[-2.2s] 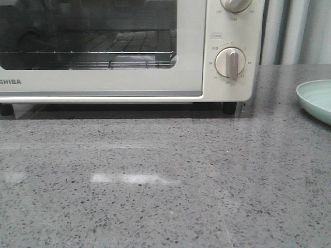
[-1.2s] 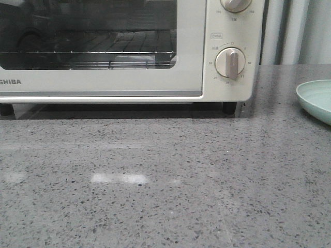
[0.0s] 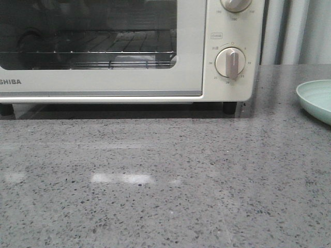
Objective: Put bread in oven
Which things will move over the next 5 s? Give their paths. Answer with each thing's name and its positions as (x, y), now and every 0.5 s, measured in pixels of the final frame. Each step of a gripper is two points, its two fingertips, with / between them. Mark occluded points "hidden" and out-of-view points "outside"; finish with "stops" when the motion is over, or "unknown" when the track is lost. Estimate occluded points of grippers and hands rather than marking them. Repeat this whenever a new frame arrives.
oven door with glass window: (98, 42) (98, 42) (98, 42) (98, 42) (98, 42) (98, 43) (100, 93) (102, 130) (102, 133) stops

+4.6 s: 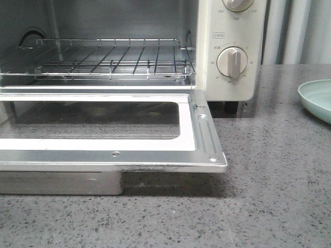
golden croissant: hidden hidden hidden hidden (267, 33) (219, 27) (170, 22) (134, 17) (138, 27) (139, 37) (140, 41)
black robot gripper: outside outside outside outside (286, 6)/(312, 12) (222, 8)/(246, 11) (157, 10)/(180, 9) (109, 12)/(130, 7) (105, 9)/(124, 10) (86, 7)/(109, 14) (52, 6)/(88, 17)

